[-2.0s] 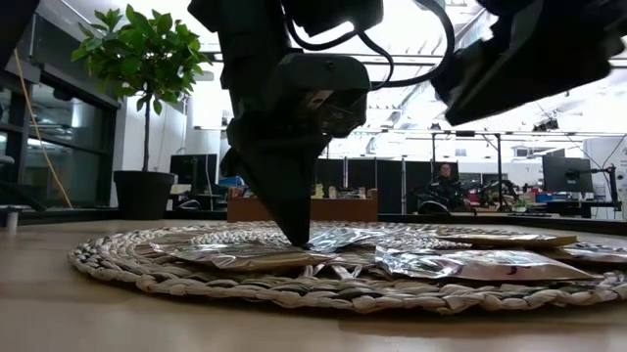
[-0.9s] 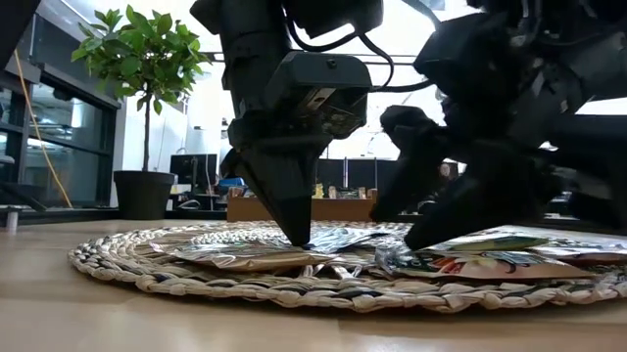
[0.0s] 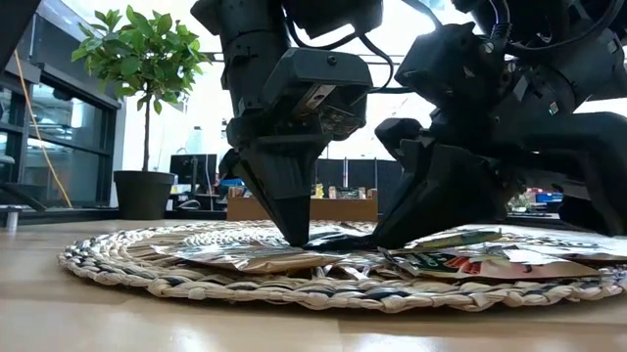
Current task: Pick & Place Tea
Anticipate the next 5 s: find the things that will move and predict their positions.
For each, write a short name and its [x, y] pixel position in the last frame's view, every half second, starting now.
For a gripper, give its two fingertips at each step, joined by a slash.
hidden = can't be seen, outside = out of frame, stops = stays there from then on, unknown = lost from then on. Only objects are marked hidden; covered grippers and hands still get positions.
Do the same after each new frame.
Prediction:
dark green tea packet: [339, 241] [338, 211] [394, 213] [410, 164] [427, 114] [438, 74] [433, 69] [438, 62] [428, 52] [423, 52] [419, 47]
robot's left gripper: [293, 252]/[293, 252] [288, 231]/[288, 231] [302, 159]/[302, 159] [360, 113]/[360, 113] [392, 28]/[392, 28] [417, 33]/[417, 33] [425, 79]/[423, 73] [442, 76]/[432, 49] [452, 59]/[439, 30] [448, 41]/[436, 16] [440, 23]/[440, 23]
robot's right gripper: [379, 247]/[378, 246] [376, 199]/[376, 199] [429, 190]/[429, 190] [470, 90]/[470, 90] [477, 36]/[477, 36] [467, 24]/[467, 24] [466, 20]/[466, 20] [473, 12]/[473, 12] [453, 9]/[453, 9] stops

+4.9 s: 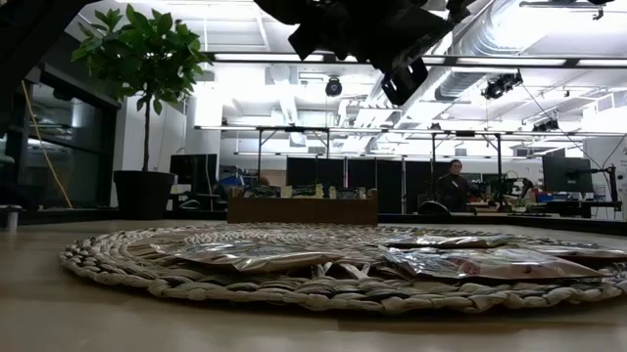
dark green tea packet: [419, 47] [418, 45] [437, 73] [440, 106] [422, 130] [377, 134] [312, 128] [268, 133] [263, 155] [262, 178] [261, 189]
robot's left gripper: [442, 27]/[440, 23] [440, 24]/[440, 24] [447, 48]/[447, 48] [447, 78]/[447, 78] [436, 123]/[436, 123] [380, 112]/[380, 112] [301, 90]/[301, 90] [261, 115]/[261, 115] [262, 144]/[262, 144] [259, 164]/[259, 164] [253, 180]/[255, 178]
robot's right gripper: [450, 9]/[450, 9] [441, 2]/[440, 1] outside outside [523, 30]/[512, 40] [547, 62]/[535, 72] [503, 50]/[499, 62] [474, 40]/[472, 51] [465, 35]/[466, 47] [460, 29]/[462, 43] [454, 36]/[457, 48]

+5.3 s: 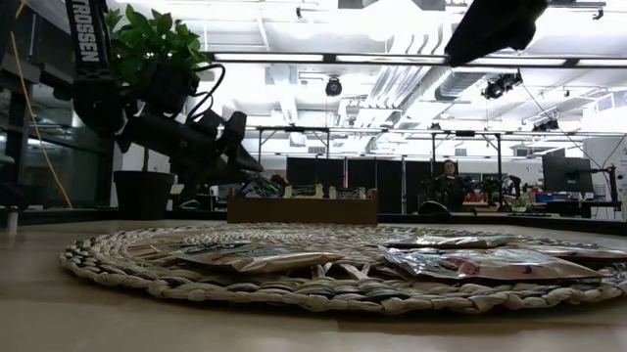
robot's left gripper: [254, 178]/[263, 170] [260, 171]/[271, 161] [258, 181]/[264, 176] [262, 167]/[264, 165] [253, 179]/[255, 178] [268, 178]/[274, 173] [281, 162]/[293, 153] [312, 124]/[321, 106] [303, 109]/[320, 79] [303, 191]/[322, 157] [372, 168]/[387, 122]
robot's right gripper: [447, 54]/[449, 65] [440, 78]/[444, 89] [435, 85]/[440, 94] [436, 96]/[434, 101] [448, 104]/[442, 108] [459, 109]/[449, 112] [464, 118]/[455, 120] [447, 110]/[437, 117] [426, 90]/[412, 105] [445, 136]/[441, 143] [483, 128]/[483, 128]

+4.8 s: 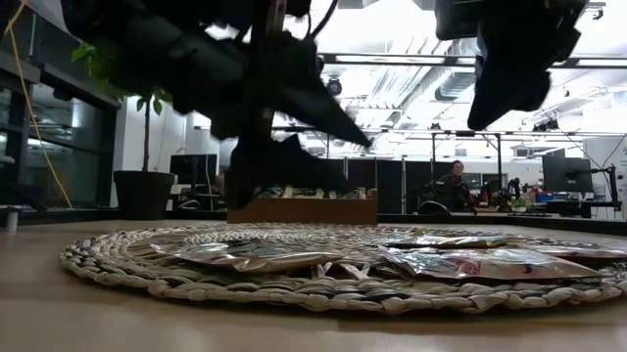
yellow tea packet: [448, 241] [448, 241] [448, 240] [447, 239] [437, 232] [433, 231] [432, 231] [431, 231] [431, 231] [430, 233] [431, 236]
round woven placemat: [347, 267] [347, 267] [347, 267] [347, 267] [344, 267] [343, 267] [340, 268] [336, 269] [324, 273] [317, 276] [317, 276]
tan and green tea packet: [245, 256] [245, 256] [245, 256] [245, 256] [236, 255] [231, 255] [228, 256] [225, 257] [222, 261] stops
pink fruit tea packet: [485, 263] [485, 263] [485, 263] [485, 263] [473, 264] [468, 264] [467, 264] [467, 265] [477, 267] [484, 268] [486, 268]
robot's left gripper: [353, 181]/[369, 138] [390, 154]/[407, 110] [381, 169]/[402, 131] [374, 179]/[396, 142] [355, 206]/[380, 175] [341, 225]/[368, 194] [359, 223]/[387, 189] [395, 251]/[429, 215] [371, 248]/[405, 207] [383, 241]/[399, 224] [391, 232]/[393, 231]
robot's right gripper: [469, 129]/[469, 130] [506, 178]/[506, 178] [492, 200]/[492, 200] [504, 240]/[504, 240] [511, 263]/[511, 263] [514, 279]/[514, 279] [508, 278]/[508, 278] stops

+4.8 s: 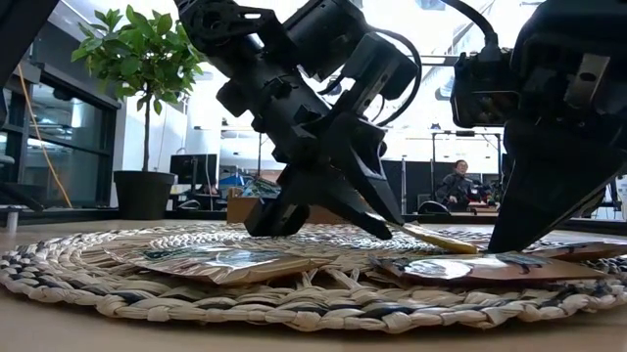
yellow tea packet: [429, 236] [435, 238] [453, 229] [406, 198] [359, 166] [312, 135] [306, 154] [299, 172] [303, 175] stops
robot's left gripper: [387, 238]/[396, 227] [391, 231]/[392, 230] [400, 223]/[400, 223] [368, 169]/[368, 169] [321, 141]/[321, 141] [299, 125]/[299, 125] [286, 131]/[286, 131] [285, 161]/[285, 161] [288, 167]/[288, 167] stops
robot's right gripper: [507, 277]/[507, 277] [505, 257]/[505, 257] [464, 138]/[464, 138] [468, 154]/[468, 154] [449, 154]/[449, 154] stops

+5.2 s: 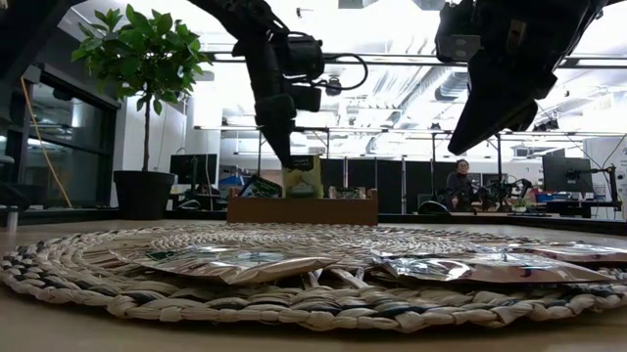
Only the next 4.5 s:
reddish tea packet: [572, 253] [572, 253] [572, 253] [572, 253] [572, 253] [572, 253] [571, 252] [567, 249] [562, 245] [558, 242]
robot's left gripper: [289, 167]/[289, 167] [295, 166]/[296, 165] [304, 152]/[305, 151] [330, 128]/[330, 128] [404, 98]/[404, 98] [409, 146]/[409, 146] [422, 214]/[422, 214] [457, 175]/[457, 175] stops
robot's right gripper: [452, 151]/[452, 152] [452, 152]/[452, 152] [461, 152]/[461, 152] [532, 159]/[532, 159] [562, 113]/[562, 113] outside outside [601, 213]/[601, 213] [602, 243]/[602, 243] [609, 259]/[609, 259]

